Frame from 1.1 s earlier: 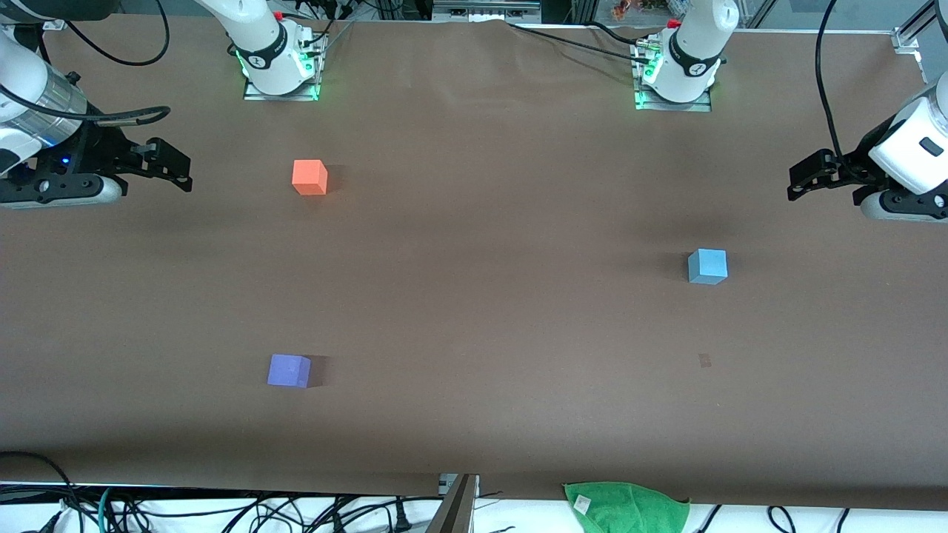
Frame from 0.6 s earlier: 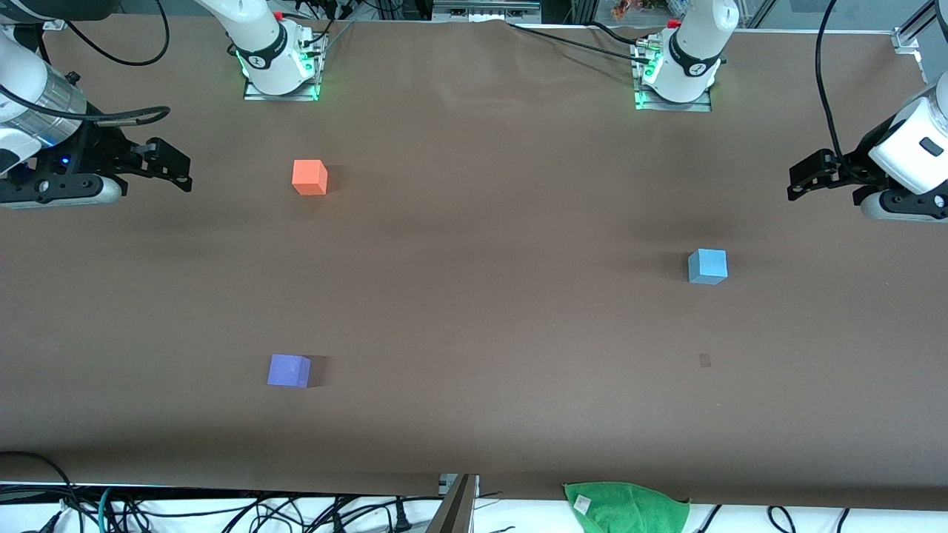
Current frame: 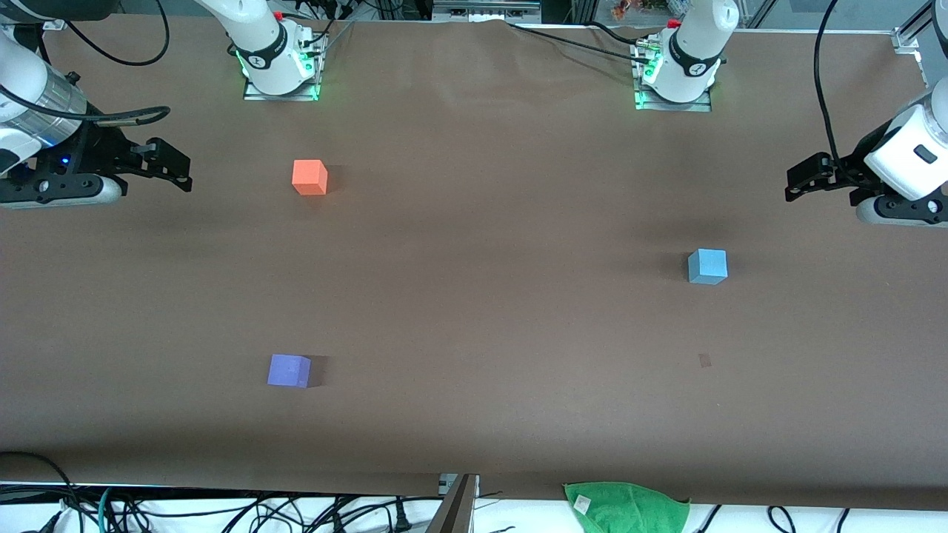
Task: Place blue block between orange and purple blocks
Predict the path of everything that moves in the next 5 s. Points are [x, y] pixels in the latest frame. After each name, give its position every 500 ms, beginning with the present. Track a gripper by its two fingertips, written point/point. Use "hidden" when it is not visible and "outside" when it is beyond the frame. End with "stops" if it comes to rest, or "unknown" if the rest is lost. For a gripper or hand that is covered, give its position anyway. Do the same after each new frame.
robot's left gripper: [789, 195]/[848, 199] [765, 193]/[820, 197] [716, 215]/[762, 219] [701, 271]/[743, 276] [696, 276]/[736, 280] [687, 269]/[718, 272] [676, 263]/[699, 268] [536, 225]/[562, 229] [469, 235]/[492, 235] [459, 243]/[495, 240] [481, 214]/[525, 207]
robot's right gripper: [128, 190]/[187, 187] [128, 190]/[187, 187] [128, 190]/[187, 187] [128, 190]/[186, 187] [128, 190]/[186, 187] [128, 190]/[186, 187] [127, 190]/[185, 187] [122, 190]/[180, 188] [115, 191]/[173, 189] [113, 205]/[170, 205] [147, 222]/[200, 221]

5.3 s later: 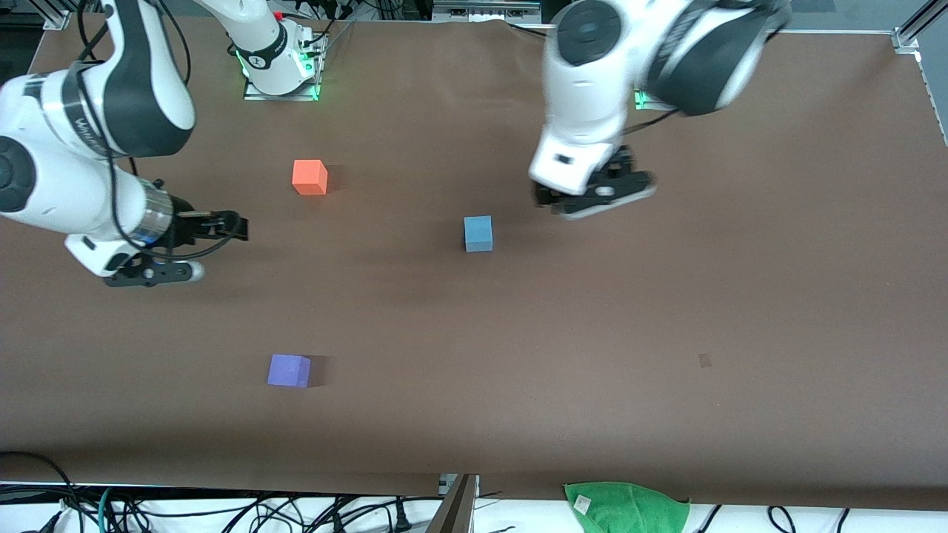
light blue block: [478, 234] [478, 234] [478, 234] hidden hidden hidden [349, 277] [305, 278] stops
robot's left gripper: [555, 208]/[605, 192] [721, 243]/[777, 223] [777, 232]/[836, 233] [762, 194]/[820, 198] [767, 198]/[825, 199] [757, 199]/[815, 201] [740, 193]/[798, 198] [728, 187]/[787, 193] [733, 182]/[793, 188] stops
robot's right gripper: [195, 238]/[243, 235] [312, 244]/[358, 244] [434, 238]/[475, 241] [459, 230]/[498, 230] [459, 230]/[495, 231] [432, 257]/[455, 258] [318, 283]/[342, 282] [291, 278]/[314, 278] [286, 277]/[317, 279] [273, 270]/[313, 273] [185, 245]/[234, 244]

